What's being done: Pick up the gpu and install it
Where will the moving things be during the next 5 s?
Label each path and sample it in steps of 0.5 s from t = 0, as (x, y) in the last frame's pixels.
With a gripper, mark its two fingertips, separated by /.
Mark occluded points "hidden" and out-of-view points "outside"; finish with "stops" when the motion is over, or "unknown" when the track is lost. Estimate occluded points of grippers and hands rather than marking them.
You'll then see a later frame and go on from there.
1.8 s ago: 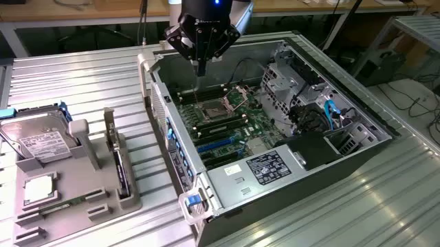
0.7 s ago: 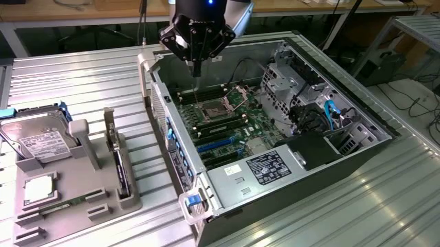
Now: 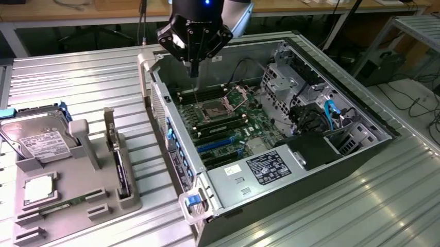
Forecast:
gripper: (193, 75)/(193, 75) (192, 75)/(192, 75) (191, 75)/(190, 75) (189, 76)/(189, 76) (188, 76)/(188, 76) (186, 76)/(186, 76) (185, 76)/(185, 76) (184, 76)/(184, 76) stops

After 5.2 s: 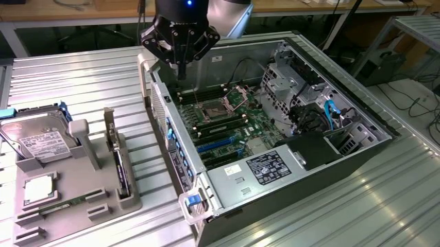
gripper: (181, 77)/(181, 77) (179, 77)/(179, 77) (178, 78)/(177, 78) (176, 78)/(175, 78) (174, 79)/(174, 79) (172, 79)/(172, 79) (170, 80)/(170, 80) (169, 81)/(168, 81) (166, 82)/(165, 82) (164, 83)/(163, 83) (162, 84)/(161, 84)

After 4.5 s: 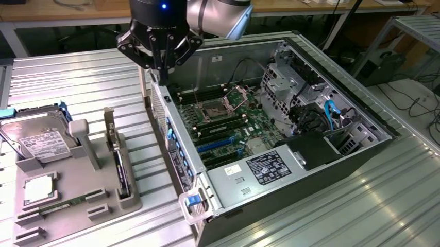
gripper: (164, 83)/(163, 83) (162, 84)/(161, 84) (160, 85)/(160, 85) (158, 86)/(158, 87) (156, 88)/(156, 88) (153, 90)/(153, 90) (149, 92)/(149, 92) (146, 94)/(145, 94) (142, 96)/(142, 96) (138, 98)/(138, 98) (135, 100)/(135, 100)

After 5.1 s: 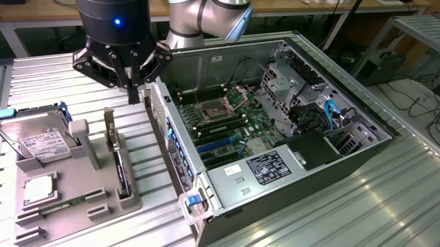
gripper: (135, 100)/(134, 101) (131, 102)/(131, 102) (127, 105)/(127, 105) (124, 107)/(124, 107) (120, 109)/(119, 109) (116, 111)/(116, 111) (113, 112)/(112, 112) (111, 111)/(110, 111) (110, 109)/(110, 109) (105, 110)/(105, 110) (105, 110)/(105, 110)

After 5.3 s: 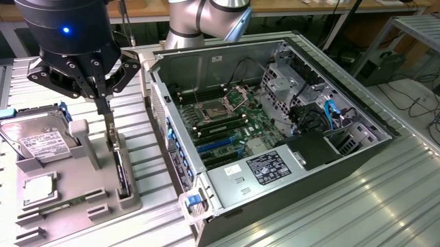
gripper: (105, 110)/(105, 110) (110, 110)/(100, 111) (118, 108)/(91, 112) (122, 111)/(87, 117) (122, 113)/(87, 119) (122, 114)/(88, 120) (123, 115)/(88, 121) (123, 116)/(89, 122) stops

